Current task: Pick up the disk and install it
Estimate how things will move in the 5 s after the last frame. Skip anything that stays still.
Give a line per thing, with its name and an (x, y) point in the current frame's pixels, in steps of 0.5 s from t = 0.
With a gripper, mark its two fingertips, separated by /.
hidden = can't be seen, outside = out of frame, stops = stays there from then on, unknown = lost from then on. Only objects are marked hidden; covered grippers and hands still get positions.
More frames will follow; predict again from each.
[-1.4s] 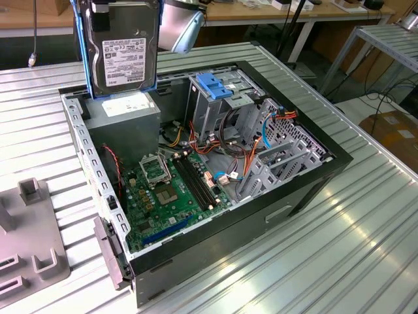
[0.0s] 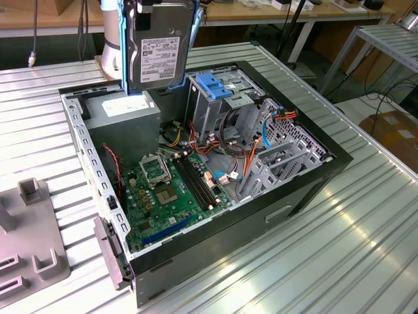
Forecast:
hard disk in blue caddy: (157, 42) (160, 43) (163, 43) (166, 44) (169, 45) (170, 48) (173, 50) (175, 52) (178, 55) (180, 58) (183, 61)
gripper: (136, 20)/(143, 30) (144, 20)/(152, 29) (145, 20)/(152, 29) (146, 21)/(153, 30) (148, 23)/(156, 33) (150, 25)/(158, 35) (151, 27)/(159, 37) (154, 30)/(162, 40) (157, 33)/(165, 43) (160, 36)/(168, 46) (162, 38)/(171, 49)

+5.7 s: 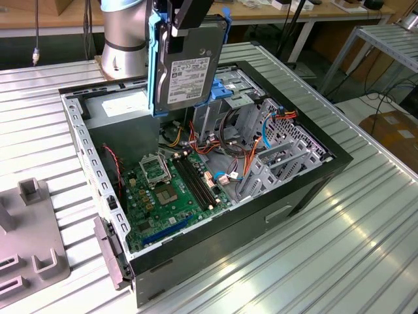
hard disk in blue caddy: (187, 64) (190, 68) (194, 71) (197, 74) (201, 77) (204, 79) (208, 82) (212, 85) (214, 86) (215, 86) (223, 86)
gripper: (165, 41)/(174, 52) (169, 44)/(178, 55) (173, 48)/(183, 59) (176, 50)/(186, 62) (180, 53)/(190, 65) (184, 56)/(194, 68) (187, 59)/(197, 71) (191, 62)/(202, 74) (192, 63)/(203, 76) (193, 63)/(204, 76) (202, 62)/(213, 74)

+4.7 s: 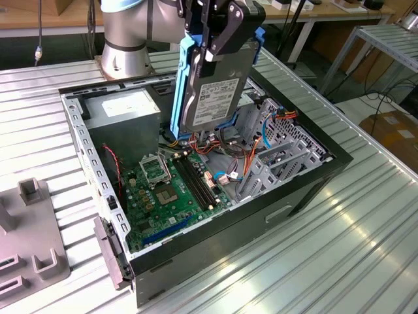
hard disk in blue caddy: (216, 86) (228, 86) (240, 85) (250, 87) (256, 93) (267, 98) (274, 102) (280, 106) (284, 108) (289, 111) (293, 113)
gripper: (196, 63)/(207, 75) (209, 61)/(220, 73) (228, 59)/(239, 71) (233, 64)/(244, 76) (241, 70)/(253, 82) (254, 77)/(265, 88) (259, 83)/(271, 95) (266, 85)/(278, 96) (271, 87)/(283, 99) (276, 93)/(289, 105) (280, 96)/(292, 108)

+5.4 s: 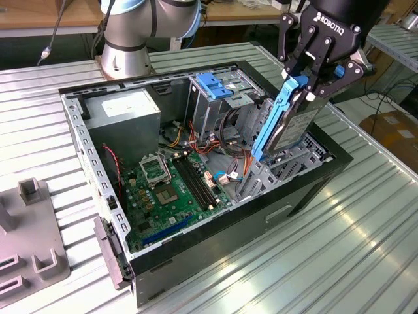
hard disk in blue caddy: (297, 115) (300, 117) (303, 119) (303, 121) (302, 124) (301, 126) (299, 130) (297, 133) (295, 137) (291, 142) (289, 146)
gripper: (286, 96)/(298, 108) (293, 96)/(305, 107) (295, 97)/(307, 108) (294, 101)/(306, 112) (293, 104)/(305, 115) (292, 107)/(304, 118) (291, 110)/(302, 121) (289, 114)/(301, 125) (287, 119)/(299, 130) (286, 123)/(297, 134) (284, 128)/(294, 139)

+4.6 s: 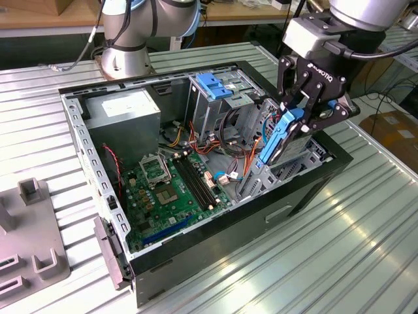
hard disk in blue caddy: (291, 143) (289, 147) (287, 150) (284, 153) (282, 156) (280, 160) stops
gripper: (285, 124)/(296, 135) (283, 129)/(294, 140) (282, 132)/(292, 143) (280, 136)/(290, 147) (278, 140)/(288, 151) (275, 145)/(285, 156) (275, 145)/(285, 156) (274, 144)/(287, 158) (274, 144)/(287, 158) (275, 143)/(288, 157) (278, 138)/(291, 152)

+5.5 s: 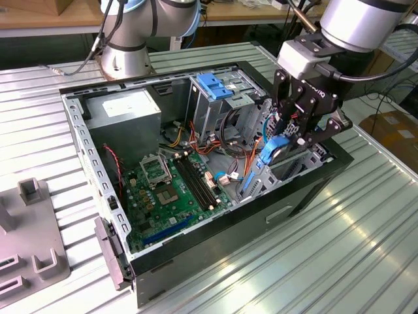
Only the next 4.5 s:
hard disk in blue caddy: (278, 165) (273, 171) stops
gripper: (280, 134)/(293, 148) (280, 133)/(294, 147) (283, 135)/(293, 146) (291, 140)/(292, 140) (294, 139)/(294, 140) (294, 139)/(294, 140) (294, 139)/(294, 140) (299, 137)/(299, 137) (307, 134)/(307, 134) (310, 132)/(310, 132)

